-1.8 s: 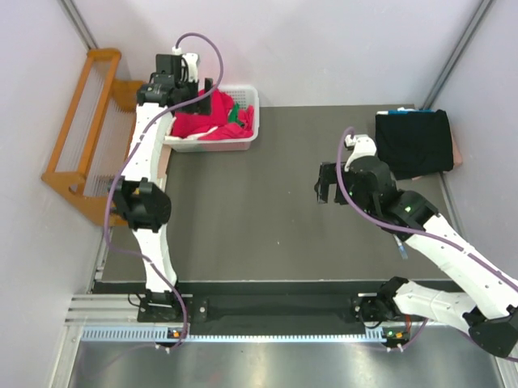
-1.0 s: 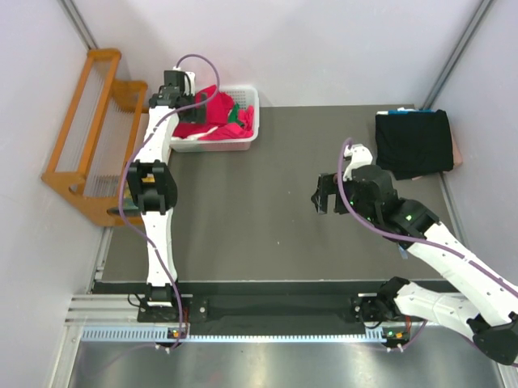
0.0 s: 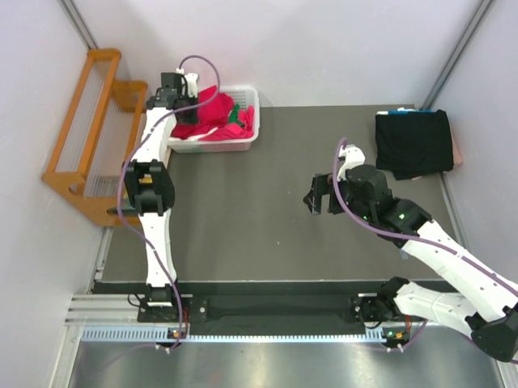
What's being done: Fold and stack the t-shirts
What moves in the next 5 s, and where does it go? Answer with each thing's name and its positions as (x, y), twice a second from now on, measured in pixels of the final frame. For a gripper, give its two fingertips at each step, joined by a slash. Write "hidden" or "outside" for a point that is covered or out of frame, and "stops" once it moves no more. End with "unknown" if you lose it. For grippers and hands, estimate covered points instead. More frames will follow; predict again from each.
red t-shirt: (207, 112) (226, 141) (242, 174) (288, 219) (316, 202) (334, 198) (350, 202) (329, 216) (308, 230) (286, 245) (266, 258)
robot's left gripper: (198, 121)/(198, 121) (212, 91)/(212, 91) (237, 138)/(237, 138) (296, 198)/(296, 198) (330, 160)/(330, 160) (351, 167)/(351, 167) (367, 172)/(367, 172) (365, 179)/(365, 179) (386, 163)/(386, 163) (297, 236)/(297, 236) (250, 199)/(257, 220)
robot's right gripper: (305, 197)/(332, 192) (304, 202)/(331, 196) (315, 197)/(342, 192) (326, 190)/(355, 187) (332, 187)/(362, 185) (345, 186)/(373, 183) (334, 189)/(360, 183) (333, 189)/(359, 184) (335, 191)/(359, 187) (330, 196)/(356, 190) (327, 186)/(356, 185)

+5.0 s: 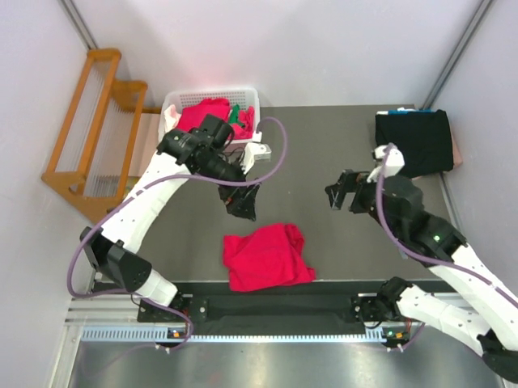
red t-shirt: (266, 258) (266, 258) (266, 258) (266, 258) (266, 258) (266, 258) (266, 258) (273, 224) (277, 201) (285, 189) (307, 211)
robot's left gripper: (250, 199)/(257, 220) (262, 203)/(272, 216) (261, 218)/(276, 228) (265, 230)/(282, 240) (263, 228)/(280, 235) (264, 231)/(277, 236) (264, 233)/(264, 233) (238, 172)/(238, 172) (217, 170)/(217, 170) (211, 148)/(211, 148) (200, 159)/(203, 164)
robot's right gripper: (327, 186)/(356, 185) (312, 221)/(339, 219) (301, 233)/(325, 231) (297, 236)/(316, 235) (296, 238)/(310, 237) (295, 236)/(304, 236) (298, 236)/(300, 236) (319, 207)/(319, 207) (348, 171)/(348, 171) (379, 163)/(379, 163) (420, 172)/(420, 172)

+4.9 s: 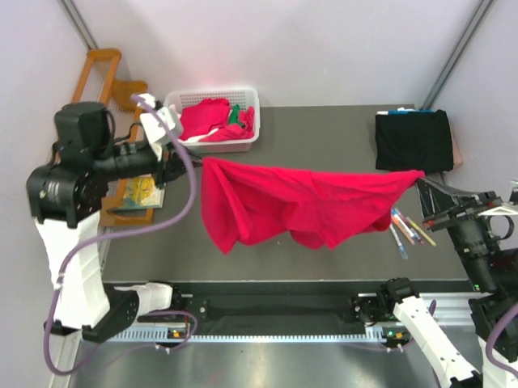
red t-shirt: (299, 201) (348, 244) (364, 247) (360, 239) (358, 234) stops
robot's left gripper: (202, 157)/(203, 160) (218, 174)/(219, 176) (275, 237)/(273, 247) (289, 274)/(286, 289) (310, 290)/(307, 307) (326, 289)/(327, 307) (331, 289)/(333, 312) (327, 292)/(327, 298) (326, 292)/(326, 292) (321, 296)/(316, 318) (317, 271)/(313, 302)
robot's right gripper: (418, 172)/(418, 172) (397, 170)/(397, 170) (356, 168)/(356, 168) (357, 141)/(357, 141) (358, 152)/(358, 152) (355, 153)/(355, 153) (354, 154)/(354, 154) (353, 154)/(353, 154) stops

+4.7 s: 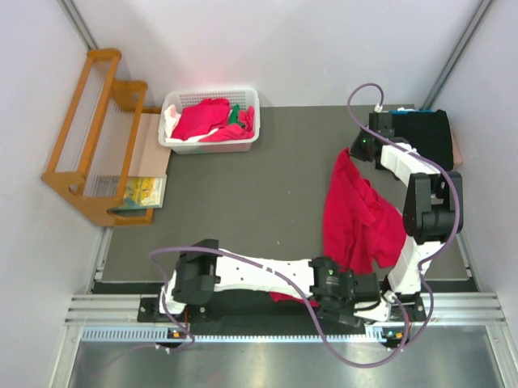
red t-shirt: (356, 234) (356, 234) (356, 234) (356, 234) (356, 234) (356, 233) (353, 231) (342, 225) (325, 219) (316, 210) (314, 212)
robot's left gripper: (334, 286)/(329, 310) (308, 270)/(303, 300) (309, 270)/(305, 301) (317, 278)/(311, 309) (336, 283)/(331, 315) (331, 276)/(329, 307) (321, 274)/(321, 275) (298, 230)/(298, 232) (257, 215)/(258, 218) (245, 204)/(253, 222) (225, 194)/(232, 203)
robot's right gripper: (350, 153)/(350, 153) (349, 153)/(349, 153) (349, 154)/(349, 154) (349, 155)/(349, 155) (348, 155)/(348, 155) (347, 155)/(347, 155) (347, 155)/(347, 155) (347, 155)/(347, 155) (346, 155)/(346, 155) (353, 139)/(353, 139) (351, 146)/(351, 146)

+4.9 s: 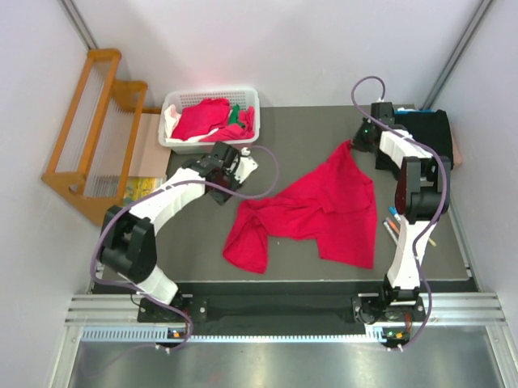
red t-shirt: (314, 212) (314, 212) (314, 212) (314, 212) (314, 212) (314, 212) (314, 212) (314, 212) (314, 212) (311, 206) (302, 197)
robot's left gripper: (220, 194)/(226, 201) (246, 207)/(256, 221) (245, 216)/(253, 228) (245, 217)/(252, 229) (244, 218)/(251, 229) (246, 207)/(253, 216) (247, 209)/(253, 217) (250, 212)/(256, 220) (251, 216)/(253, 219) (244, 202)/(244, 202) (204, 132)/(205, 133)
robot's right gripper: (351, 146)/(351, 146) (351, 146)/(351, 146) (351, 146)/(351, 146) (351, 146)/(351, 146) (350, 146)/(350, 146) (349, 146)/(349, 146) (349, 146)/(349, 146) (348, 146)/(348, 146) (348, 146)/(348, 146) (348, 146)/(348, 146) (367, 113)/(367, 113)

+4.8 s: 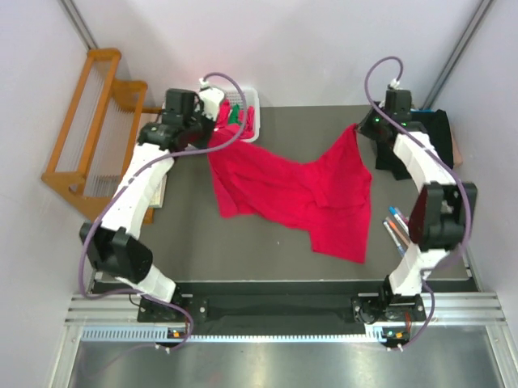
red t-shirt: (299, 191) (307, 211) (314, 230) (308, 236) (298, 229) (294, 220) (281, 211) (276, 207) stops
robot's left gripper: (211, 138)/(211, 138) (186, 131)/(187, 131) (142, 149)/(144, 151) (196, 203)/(196, 203) (210, 191)/(210, 191) (209, 182)/(209, 182) (179, 169)/(179, 169) (182, 168)/(182, 168) (178, 164)/(187, 168) (171, 156)/(194, 165) (194, 213)/(213, 230)
robot's right gripper: (356, 128)/(356, 128) (396, 120)/(396, 120) (459, 161)/(459, 161) (399, 159)/(399, 159) (373, 165)/(373, 165) (365, 150)/(365, 150) (362, 154)/(362, 154) (362, 152)/(362, 152) (363, 145)/(366, 148) (358, 146)/(370, 154) (329, 199)/(341, 202)

